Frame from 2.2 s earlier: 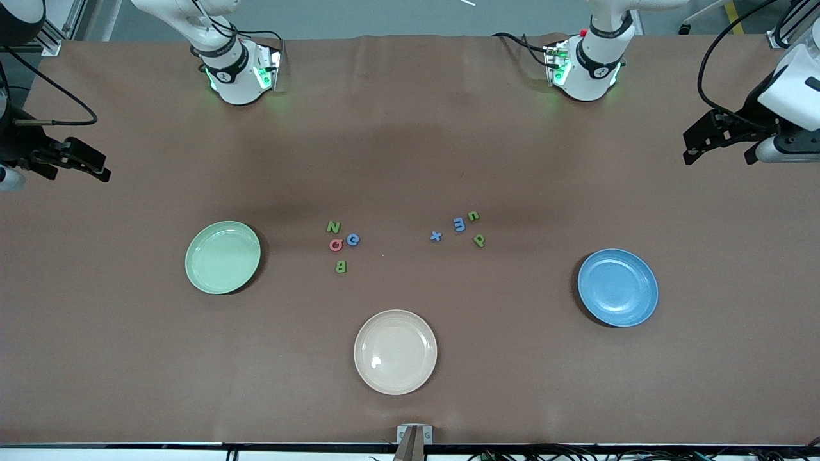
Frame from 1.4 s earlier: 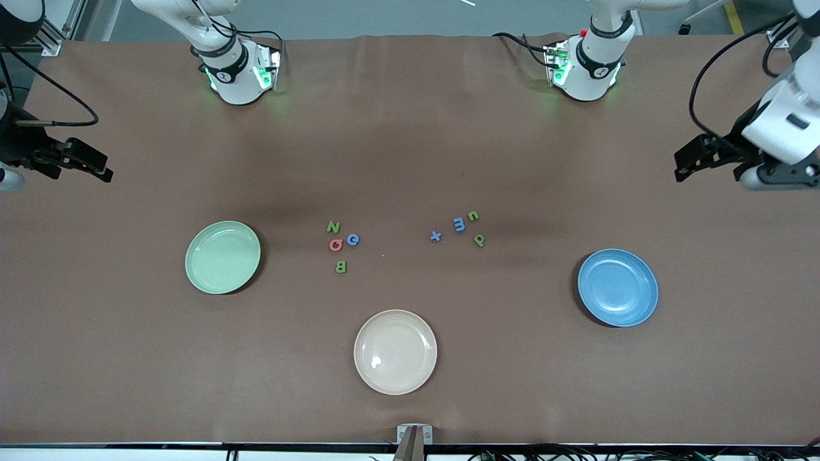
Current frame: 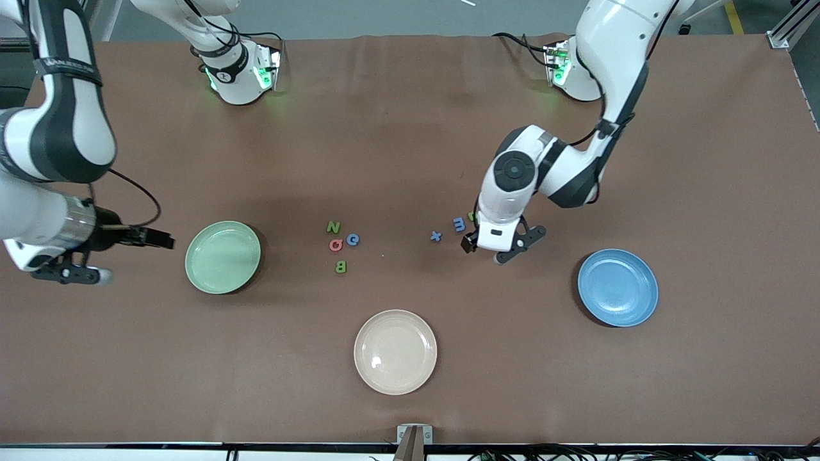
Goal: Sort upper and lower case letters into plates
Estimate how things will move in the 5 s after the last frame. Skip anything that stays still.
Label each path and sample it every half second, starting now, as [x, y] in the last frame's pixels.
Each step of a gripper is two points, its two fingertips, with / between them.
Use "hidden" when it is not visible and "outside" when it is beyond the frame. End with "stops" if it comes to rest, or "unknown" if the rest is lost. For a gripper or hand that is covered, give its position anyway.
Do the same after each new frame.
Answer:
robot's left gripper: [473, 248]/[500, 230] [469, 251]/[488, 233] [474, 250]/[487, 237] [475, 249]/[486, 237] [475, 248]/[486, 236] [481, 254]/[487, 247] [542, 286]/[549, 279] [601, 294]/[609, 288] [619, 288]/[628, 282] [601, 286]/[629, 269] [531, 260]/[560, 241]
robot's right gripper: [132, 241]/[171, 244] [248, 269]/[281, 278] [294, 274]/[324, 285] [313, 275]/[339, 284] [326, 268]/[350, 275] [332, 267]/[352, 272] [336, 269]/[346, 271] [298, 279]/[307, 281] [236, 274]/[246, 275] [223, 254]/[233, 255] [223, 249]/[239, 249]

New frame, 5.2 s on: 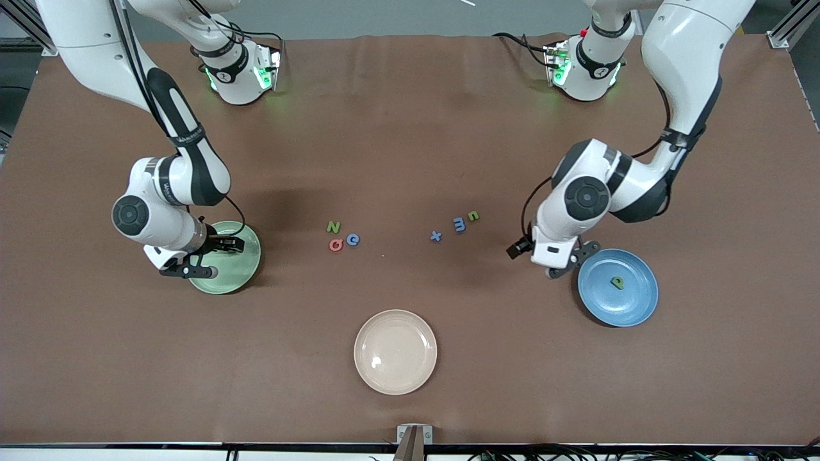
robot's left gripper: [516, 252]/[544, 233] [486, 238]/[511, 225] [470, 225]/[491, 215] [468, 223]/[488, 213] [468, 222]/[485, 214] [476, 232]/[483, 228] [547, 279]/[555, 274] [601, 291]/[609, 287] [608, 294]/[616, 289] [588, 297]/[616, 281] [518, 272]/[547, 256]
robot's right gripper: [218, 248]/[241, 249] [258, 256]/[291, 262] [311, 253]/[342, 261] [318, 248]/[348, 256] [322, 239]/[350, 246] [321, 241]/[345, 247] [324, 244]/[339, 248] [318, 249]/[330, 252] [242, 263]/[255, 264] [233, 258]/[245, 260] [236, 253]/[248, 254]

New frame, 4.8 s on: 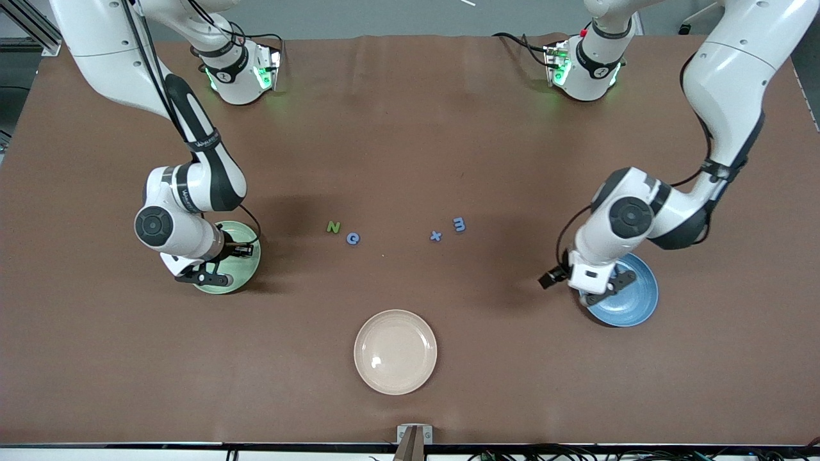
blue lowercase m: [459, 224] [459, 224] hidden hidden hidden hidden hidden hidden hidden hidden [597, 269]
robot's left gripper: [548, 285]/[576, 268] [477, 249]/[505, 235] [450, 234]/[474, 223] [449, 230]/[467, 222] [457, 234]/[465, 231] [478, 275]/[487, 271] [551, 288]/[561, 284] [598, 278]/[608, 275] [604, 268]/[615, 266] [586, 271]/[617, 264] [504, 256]/[537, 244]
robot's right gripper: [236, 253]/[248, 254] [236, 253]/[249, 254] [228, 255]/[261, 259] [284, 249]/[316, 257] [301, 242]/[332, 249] [313, 232]/[343, 239] [318, 226]/[348, 233] [322, 227]/[342, 231] [326, 228]/[337, 231] [282, 241]/[293, 243] [210, 253]/[222, 254]

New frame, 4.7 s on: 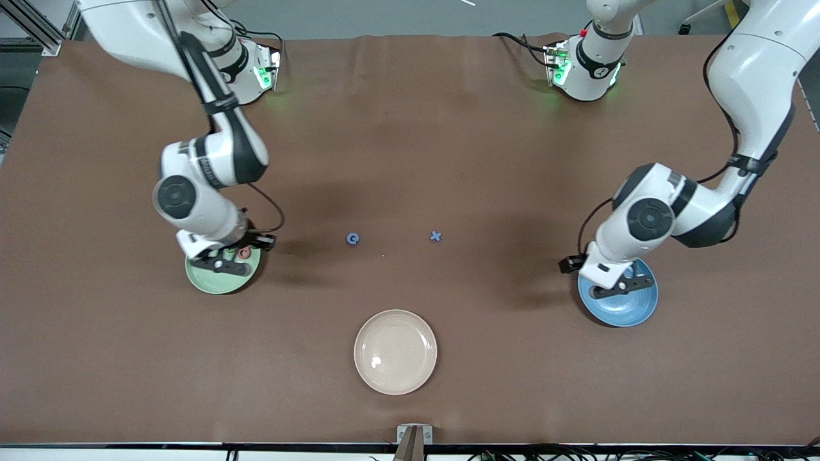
robot's left gripper: [569, 270]/[604, 262] [479, 250]/[510, 238] [440, 248]/[464, 234] [426, 244]/[446, 231] [429, 243]/[442, 234] [440, 256]/[449, 249] [506, 297]/[515, 288] [578, 307]/[588, 299] [619, 303]/[630, 297] [619, 299]/[630, 293] [619, 299]/[639, 288]
robot's right gripper: [257, 245]/[268, 247] [200, 254]/[212, 255] [204, 257]/[215, 258] [207, 256]/[219, 257] [195, 257]/[222, 260] [228, 255]/[261, 261] [300, 246]/[331, 256] [333, 237]/[360, 247] [338, 234]/[361, 244] [344, 235]/[361, 242] [344, 239]/[355, 243]

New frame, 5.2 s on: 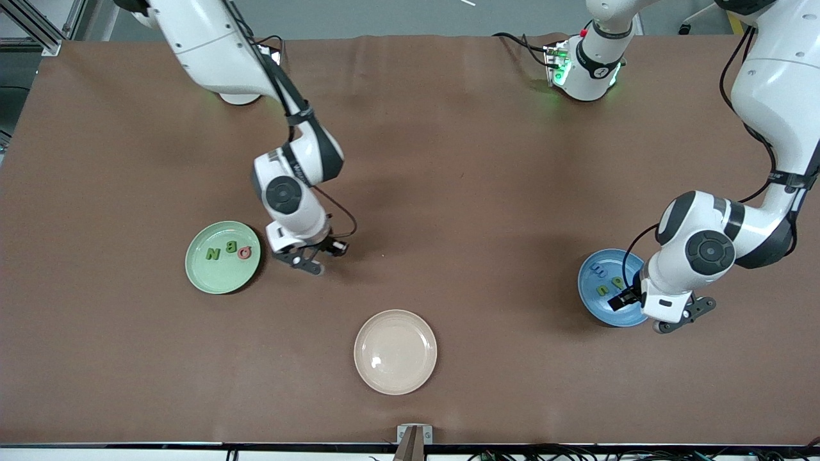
robot's left gripper: [618, 304]/[648, 287] [619, 294]/[657, 277] [637, 279]/[680, 264] [643, 265]/[691, 253] [640, 241]/[691, 233] [670, 188]/[727, 182] [693, 165]/[751, 165] [681, 139]/[738, 138] [665, 131]/[721, 133] stops
robot's right gripper: [324, 249]/[335, 253] [236, 266]/[249, 269] [204, 272]/[216, 274] [216, 272]/[227, 274] [215, 271]/[230, 274] [186, 274]/[219, 276] [131, 271]/[171, 273] [93, 266]/[137, 268] [63, 257]/[109, 262] [76, 244]/[123, 247] [60, 225]/[109, 228]

